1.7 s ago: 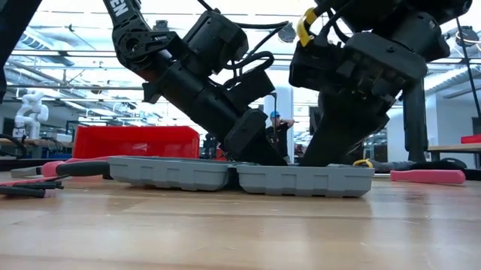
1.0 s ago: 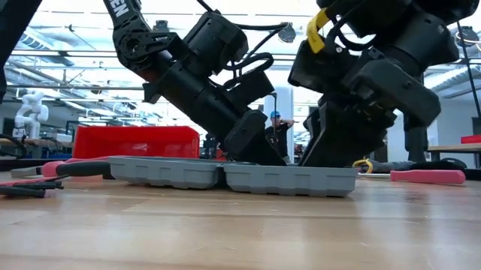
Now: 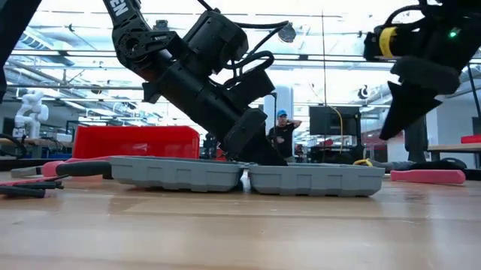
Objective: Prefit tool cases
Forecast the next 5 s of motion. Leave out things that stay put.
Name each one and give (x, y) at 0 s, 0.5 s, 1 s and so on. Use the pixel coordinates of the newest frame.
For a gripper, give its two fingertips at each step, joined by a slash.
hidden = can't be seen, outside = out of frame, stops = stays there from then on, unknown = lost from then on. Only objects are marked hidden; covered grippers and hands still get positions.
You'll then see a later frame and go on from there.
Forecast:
gray plastic tool case: (247, 176) (245, 177) (242, 177) (242, 178) (250, 179) (259, 180) (268, 179) (274, 178) stops
robot's left gripper: (282, 174)/(282, 174) (289, 125)/(289, 125) (224, 106)/(224, 106) (215, 174)/(215, 174) (234, 190)/(234, 190) (239, 187)/(239, 187) (240, 187)/(240, 187) (245, 187)/(245, 187) stops
robot's right gripper: (381, 137)/(385, 134) (353, 109)/(362, 114) (308, 94)/(311, 101) (282, 145)/(289, 156) (279, 169)/(292, 181) (270, 163)/(281, 178) (272, 152)/(283, 173) (288, 139)/(297, 164) (292, 159)/(303, 176) (282, 148)/(293, 165) (278, 163)/(290, 179)

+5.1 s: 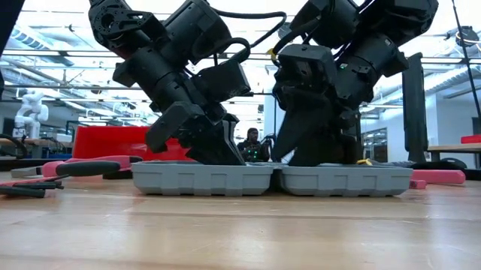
gray plastic tool case: (272, 178) (282, 179) (288, 179) (287, 179) (281, 180) (278, 180) (279, 181) (280, 181) (280, 181) (279, 180) (269, 180)
robot's left gripper: (246, 186)/(246, 186) (253, 188)/(253, 188) (252, 198)/(252, 198) (252, 197)/(252, 197) (251, 199)/(251, 199) (253, 197)/(253, 197) (255, 196)/(255, 196) (255, 195)/(255, 195) (255, 195)/(255, 195) (257, 193)/(257, 193) (252, 197)/(252, 197)
robot's right gripper: (272, 159)/(283, 175) (227, 88)/(234, 115) (295, 153)/(304, 170) (285, 160)/(296, 174) (276, 160)/(285, 175) (270, 155)/(280, 172) (255, 137)/(265, 158) (263, 115)/(262, 133) (299, 146)/(292, 140) (299, 168)/(289, 159) (286, 191)/(277, 176)

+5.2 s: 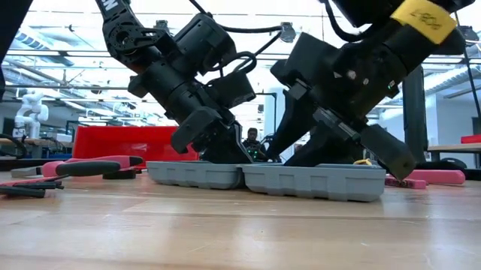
gray plastic tool case: (265, 179) (266, 179) (262, 178) (260, 178) (253, 176) (243, 174) (245, 173) (252, 173) (245, 174) (235, 174) (228, 175)
robot's left gripper: (253, 196)/(253, 196) (254, 195)/(254, 195) (252, 196)/(252, 196) (253, 196)/(253, 196) (252, 196)/(252, 196) (255, 133)/(255, 133) (215, 161)/(215, 161) (219, 188)/(219, 188) (219, 191)/(219, 191) (215, 188)/(215, 188) (208, 186)/(208, 186)
robot's right gripper: (287, 188)/(276, 172) (300, 192)/(286, 176) (281, 184)/(271, 169) (273, 177)/(265, 163) (272, 174)/(264, 159) (269, 172)/(262, 157) (266, 174)/(260, 161) (260, 172)/(255, 160) (257, 170)/(253, 158) (254, 172)/(250, 165) (245, 167)/(241, 161)

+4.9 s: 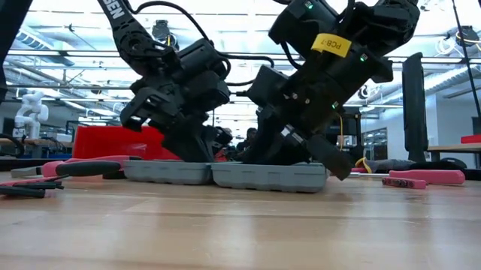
gray plastic tool case: (226, 175) (233, 175) (240, 175) (260, 174) (260, 175) (263, 175) (273, 175) (286, 175) stops
clear tester screwdriver: hidden hidden (231, 133) (251, 158) (247, 159) (251, 159) (264, 143) (284, 101) (334, 132) (384, 162) (414, 181)
robot's left gripper: (208, 186)/(208, 186) (219, 180)/(219, 180) (224, 175)/(224, 175) (234, 102)/(234, 102) (222, 72)/(222, 72) (203, 64)/(200, 64) (191, 89)/(187, 90) (193, 86)/(190, 87) (191, 82)/(187, 82) (199, 74)/(195, 73) (204, 67)/(202, 66)
robot's right gripper: (246, 169)/(242, 162) (225, 144)/(223, 138) (229, 147)/(229, 146) (272, 130)/(272, 129) (262, 122)/(263, 122) (236, 158)/(239, 154) (242, 176)/(244, 175) (275, 114)/(276, 114) (365, 141)/(367, 141) (362, 162)/(368, 164) (341, 96)/(345, 101)

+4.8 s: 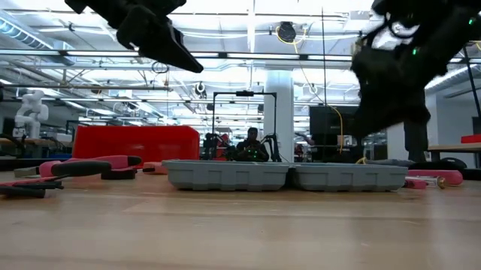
robot's left gripper: (202, 69)/(199, 68) (189, 83)/(194, 80) (167, 104)/(169, 104) (144, 121)/(144, 117) (100, 119)/(98, 111) (52, 126)/(50, 122) (73, 120)/(72, 113) (85, 156)/(84, 157) (87, 179)/(86, 182) (92, 176)/(91, 180) (131, 141)/(136, 147)
robot's right gripper: (350, 133)/(355, 137) (331, 59)/(333, 61) (319, 76)/(320, 77) (300, 84)/(301, 86) (272, 60)/(271, 64) (234, 110)/(232, 111) (273, 119)/(272, 118) (320, 126)/(317, 127) (326, 150)/(319, 152) (337, 185)/(333, 184) (326, 155)/(326, 155)

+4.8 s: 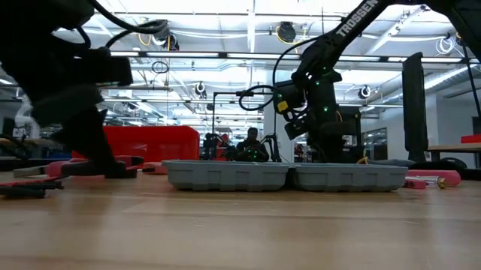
pink utility knife: hidden hidden hidden hidden hidden (331, 153) (310, 150) stops
robot's left gripper: (110, 164)/(112, 169) (152, 115)/(155, 128) (154, 115)/(156, 128) (156, 113)/(160, 125) (158, 113)/(161, 125) (156, 114)/(160, 125) (156, 112)/(160, 123) (234, 68)/(247, 67) (311, 97)/(329, 95) (297, 139)/(317, 140) (300, 142)/(321, 141)
robot's right gripper: (332, 179)/(331, 179) (335, 136)/(335, 136) (312, 146)/(312, 147) (327, 173)/(326, 170) (328, 176)/(328, 176) (308, 96)/(308, 97) (313, 113)/(313, 114) (366, 111)/(364, 114) (414, 36)/(411, 42) (430, 27)/(425, 34) (447, 78)/(441, 83)

